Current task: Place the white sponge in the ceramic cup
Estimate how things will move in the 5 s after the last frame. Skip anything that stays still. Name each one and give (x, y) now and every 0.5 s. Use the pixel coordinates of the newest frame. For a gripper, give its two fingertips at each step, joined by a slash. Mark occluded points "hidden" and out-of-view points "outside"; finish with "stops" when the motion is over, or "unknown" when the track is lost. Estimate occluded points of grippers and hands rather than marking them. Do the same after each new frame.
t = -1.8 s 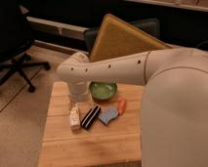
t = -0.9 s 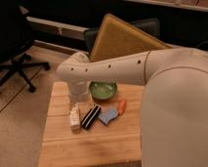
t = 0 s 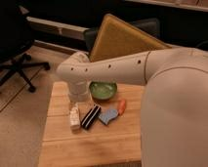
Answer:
robot's right gripper: (73, 110)/(93, 108) (73, 110)/(93, 107) (78, 101)/(97, 104) (78, 101)/(97, 105) (89, 106)/(106, 110) (103, 100)/(120, 106) (103, 100)/(119, 106) (104, 104)/(121, 110) (103, 108)/(118, 114) (102, 110)/(117, 115) (103, 110)/(119, 116)

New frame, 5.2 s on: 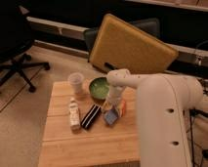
blue-grey sponge: (111, 116) (109, 114) (102, 104) (100, 98) (97, 92) (91, 84) (81, 73) (75, 70) (72, 70) (72, 70) (72, 72)
robot's right gripper: (104, 111)/(119, 116) (108, 111)/(115, 113) (105, 103)/(106, 103) (98, 92)/(99, 92) (95, 85)/(96, 85) (95, 82)/(96, 82) (83, 69)/(84, 68) (68, 66)/(69, 66) (69, 67)/(70, 66) (71, 66)/(72, 65) (67, 68)/(68, 67)

